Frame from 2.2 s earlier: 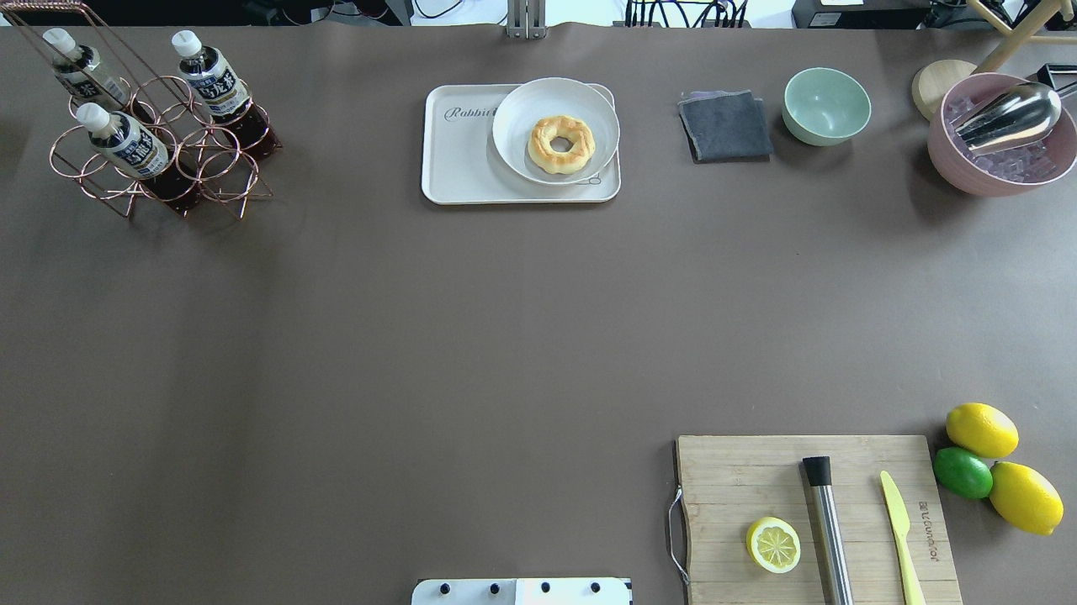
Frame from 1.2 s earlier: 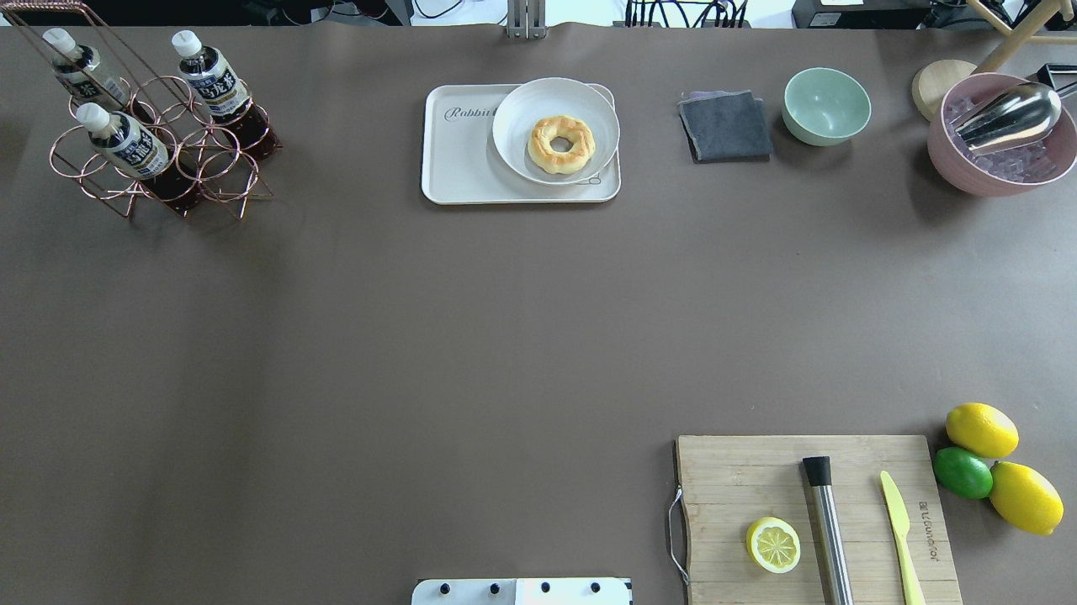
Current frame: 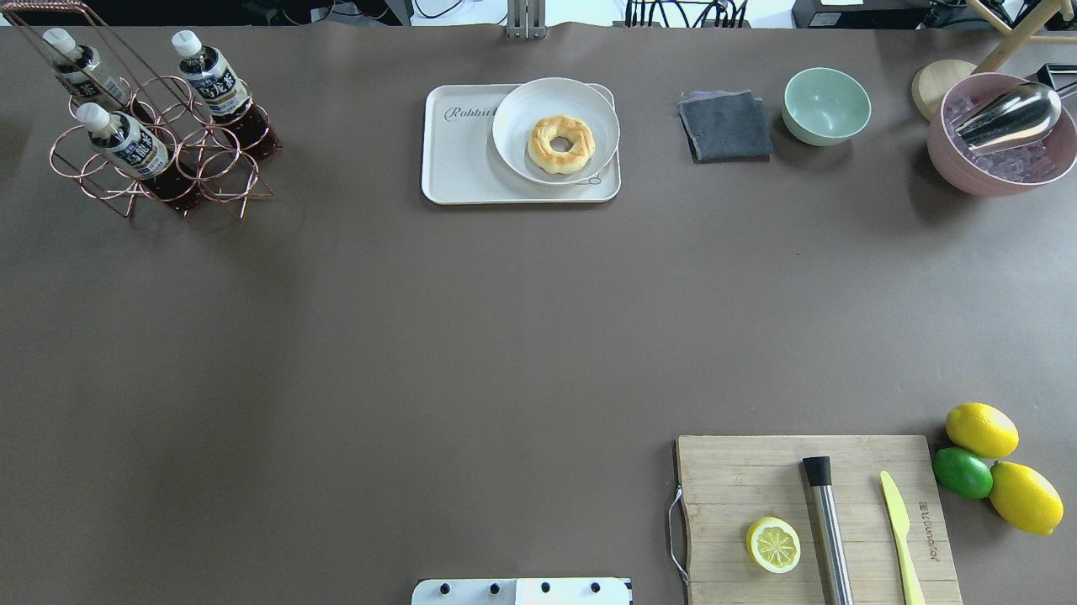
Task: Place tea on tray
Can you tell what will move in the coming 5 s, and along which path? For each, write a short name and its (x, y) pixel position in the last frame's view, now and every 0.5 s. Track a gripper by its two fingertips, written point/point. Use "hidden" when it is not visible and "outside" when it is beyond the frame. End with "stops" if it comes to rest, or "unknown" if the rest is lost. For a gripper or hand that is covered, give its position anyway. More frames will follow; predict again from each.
robot's left gripper: outside outside outside/(13, 143) (39, 137)/(103, 147) (34, 114)/(100, 122) (88, 131)/(151, 139) (77, 119)/(137, 129) (74, 108)/(131, 119) (83, 113)/(129, 122) (98, 114)/(121, 119) (92, 98)/(116, 103)
robot's right gripper: outside outside (932, 178)/(983, 146) (806, 191)/(860, 163) (792, 196)/(846, 167) stops

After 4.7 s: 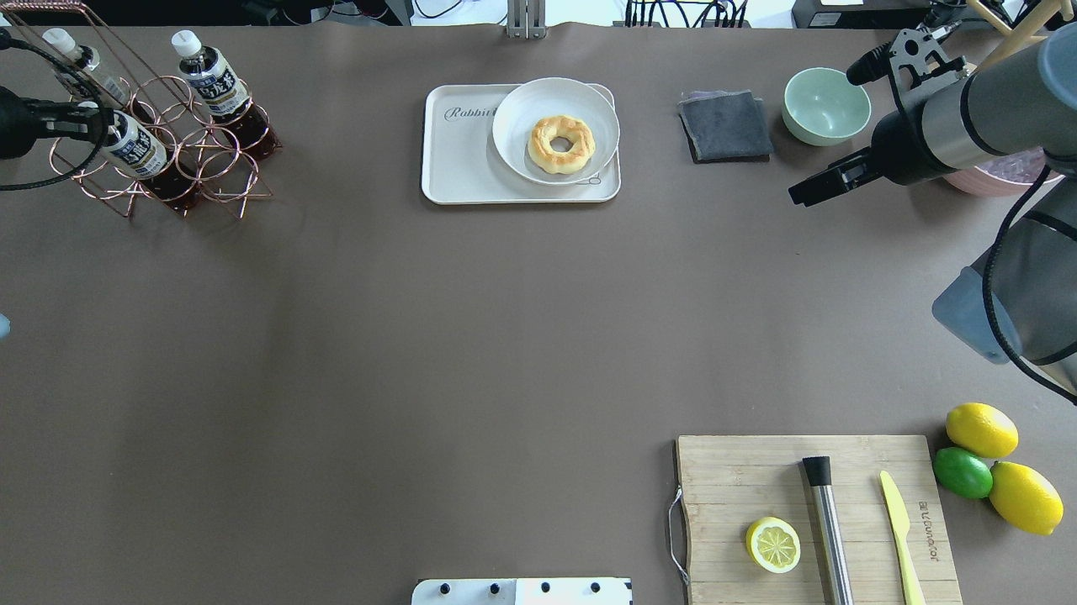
tea bottle with white cap: (143, 160) (138, 146) (112, 124) (119, 117) (210, 139) (363, 197) (480, 268) (495, 291) (510, 313) stops
robot's left gripper: (97, 109)/(121, 114) (78, 87)/(102, 91) (20, 51)/(44, 55) outside/(10, 27) (146, 59)/(170, 67) (357, 145)/(380, 156) (463, 226)/(487, 240) (498, 268)/(522, 281) (501, 280)/(524, 293) (502, 282)/(525, 296) (482, 268)/(537, 301)
robot's right gripper: (792, 196)/(846, 168) (793, 196)/(847, 168) (793, 196)/(847, 168) (792, 196)/(845, 168) (767, 196)/(819, 164) (724, 193)/(775, 158) (701, 196)/(751, 159) stops

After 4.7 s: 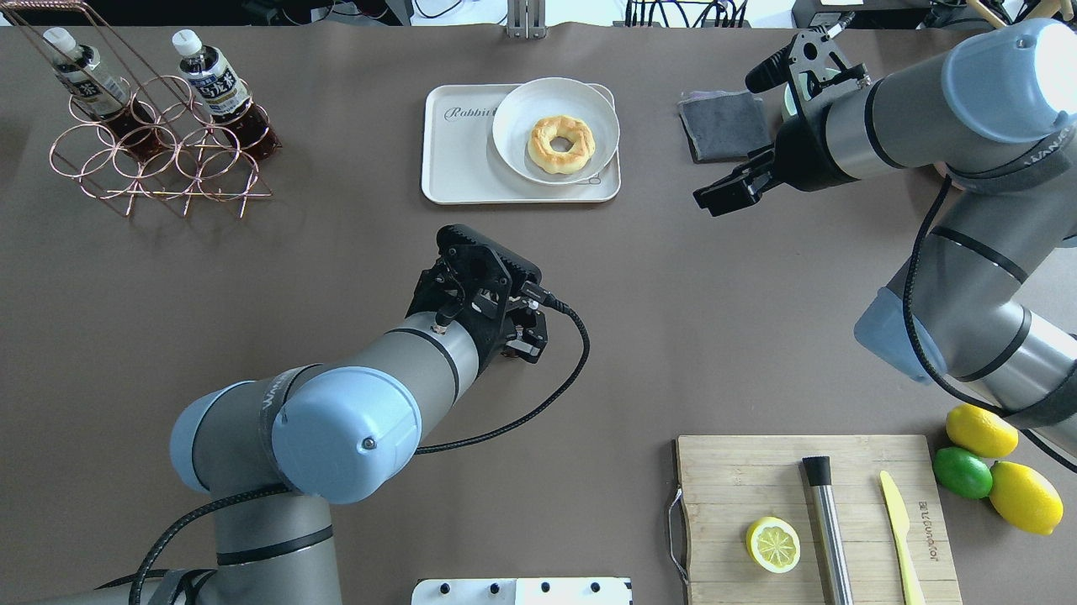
tea bottle with white cap: (512, 316) (512, 316) (512, 316) (512, 316) (512, 316) (512, 316) (512, 316) (512, 316) (507, 298) (497, 258) (486, 217)
robot's left gripper: (499, 281)/(526, 298) (466, 243)/(533, 281) (325, 184)/(390, 212) (148, 170)/(208, 195) (68, 176)/(129, 206) stops
robot's right gripper: (698, 199)/(748, 162) (691, 199)/(742, 162) (626, 201)/(681, 168) (557, 229)/(617, 192) (513, 281)/(576, 240) (481, 304)/(545, 261) (470, 308)/(534, 266) (473, 304)/(532, 265) (484, 289)/(516, 268) (477, 264)/(501, 250) (467, 172)/(493, 160)

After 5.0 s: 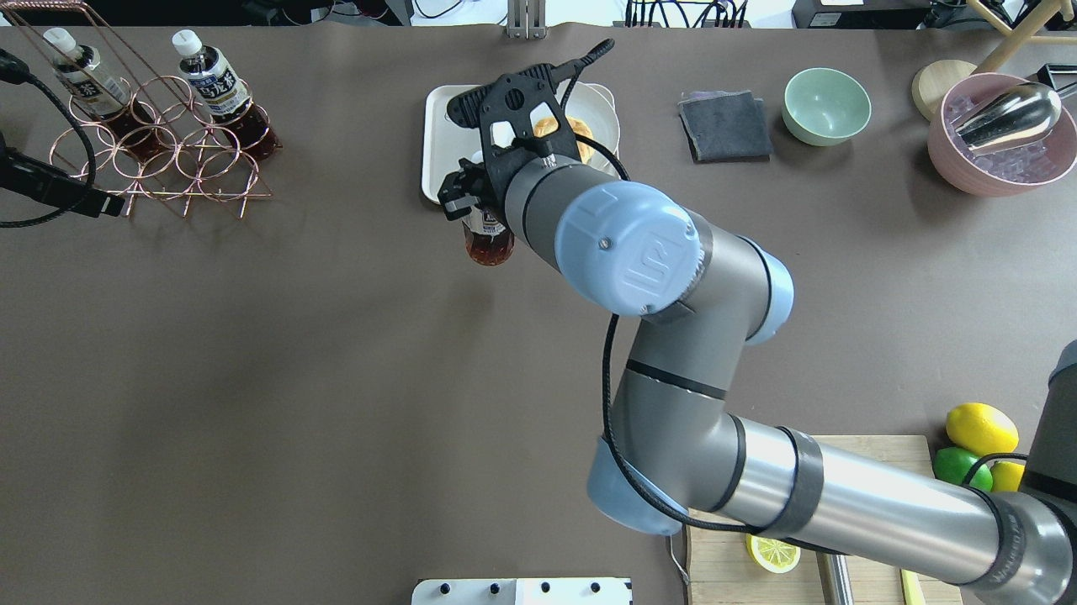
tea bottle with white cap: (486, 217) (459, 159) (459, 124) (466, 119) stops
robot's left gripper: (70, 179)/(130, 209) (1, 184)/(67, 201) outside/(45, 204) outside/(47, 202) outside/(49, 199) outside/(45, 198) outside outside outside outside outside
robot's right gripper: (467, 172)/(493, 160) (433, 101)/(459, 93) (429, 66)/(454, 59) (439, 65)/(463, 59) (442, 65)/(466, 59) (425, 57)/(491, 44) (575, 80)/(639, 77) (856, 148)/(923, 146) outside outside outside

